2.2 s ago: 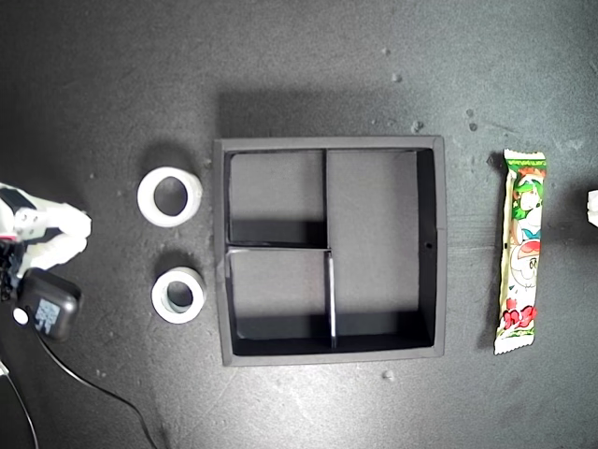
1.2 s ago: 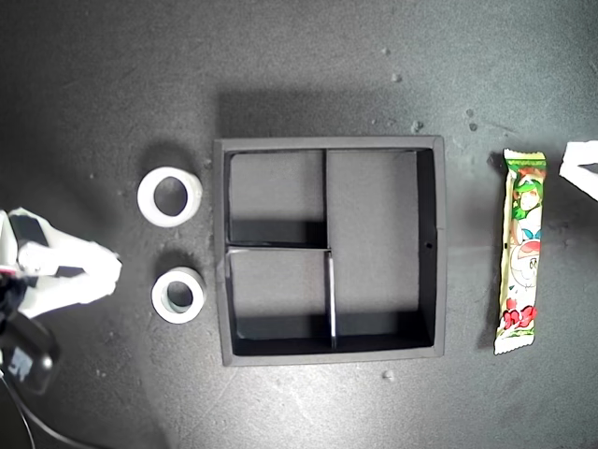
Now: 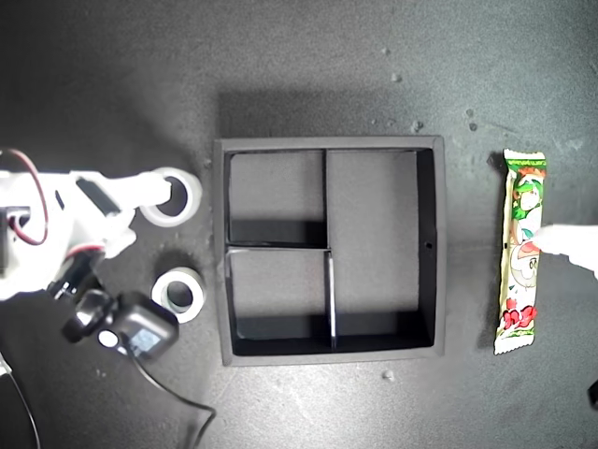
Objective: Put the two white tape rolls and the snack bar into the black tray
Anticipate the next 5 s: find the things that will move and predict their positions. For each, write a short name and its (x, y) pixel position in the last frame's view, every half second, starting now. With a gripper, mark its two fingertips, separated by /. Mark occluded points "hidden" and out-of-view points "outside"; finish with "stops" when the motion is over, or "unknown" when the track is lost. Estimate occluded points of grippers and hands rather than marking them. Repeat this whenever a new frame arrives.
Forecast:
white tape roll: (169, 196) (173, 195) (167, 195) (160, 195) (158, 194) (158, 193) (158, 193) (152, 194) (149, 196) (146, 196) (139, 194)
colourful wrapped snack bar: (520, 251) (520, 251) (520, 251) (523, 251) (530, 253) (539, 257) (549, 261) (552, 262) (552, 263) (545, 268) (509, 296)
left gripper: (169, 191)/(134, 236) (177, 194)/(145, 234) (173, 197)/(145, 225) (160, 206)/(145, 223) (162, 203)/(146, 224) (170, 196)/(148, 226) (177, 188)/(149, 227) (167, 190)/(138, 230) (160, 193)/(133, 229) (161, 194)/(137, 225) (154, 200)/(139, 220)
right gripper: (534, 239)/(579, 245) (521, 253)/(570, 254) (497, 265)/(549, 263) (490, 270)/(535, 270) (496, 275)/(539, 275) (504, 281)/(547, 280) (513, 287)/(555, 285) (516, 289)/(558, 287) (515, 289)/(558, 288) (508, 295)/(551, 293) (470, 326)/(515, 321)

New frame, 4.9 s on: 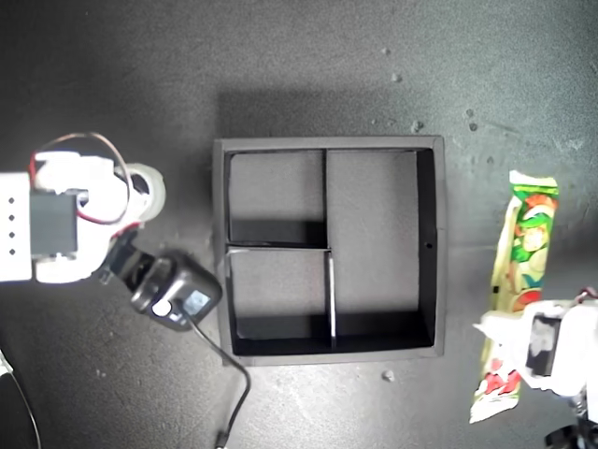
white tape roll: (133, 193) (181, 201) (230, 210) (278, 218) stops
colourful wrapped snack bar: (515, 296) (475, 298) (434, 300) (394, 302) (352, 265) (357, 262) stops
left gripper: (148, 199)/(133, 219) (195, 206)/(180, 226) (242, 212)/(227, 234) (290, 219)/(274, 241) (253, 192)/(227, 245) (156, 285)/(118, 326) (173, 297)/(134, 337) (184, 304)/(146, 342) (188, 305)/(151, 340) (192, 306)/(156, 340) (193, 304)/(158, 334)
right gripper: (475, 326)/(520, 321) (437, 329)/(483, 323) (399, 332)/(447, 325) (362, 336)/(411, 327) (376, 321)/(425, 318) (527, 222)/(540, 230) (568, 210)/(575, 225) (576, 206)/(580, 224) (570, 212)/(573, 230) (564, 220)/(568, 238) (560, 225)/(564, 243)

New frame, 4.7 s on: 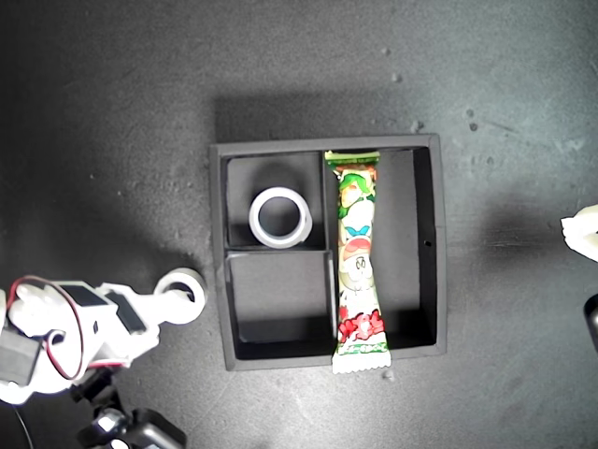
white tape roll: (180, 296) (180, 296) (161, 284) (160, 283) (200, 298) (274, 310) (275, 308) (270, 314) (274, 318) stops
left gripper: (192, 305)/(156, 339) (193, 303)/(159, 331) (169, 288)/(146, 312) (165, 285)/(149, 311) (205, 300)/(191, 330) (293, 312)/(276, 345) (297, 306)/(278, 356) (170, 241)/(163, 271) (75, 206)/(68, 228) (85, 216)/(81, 233) (87, 220)/(82, 238)
right gripper: (562, 223)/(566, 240) (559, 227)/(562, 245) (557, 230)/(561, 247) (557, 224)/(561, 242) (560, 209)/(562, 227) (568, 204)/(569, 223) (571, 202)/(572, 221) (581, 198)/(580, 217) (590, 199)/(589, 222) (589, 203)/(590, 228) (588, 204)/(589, 230)

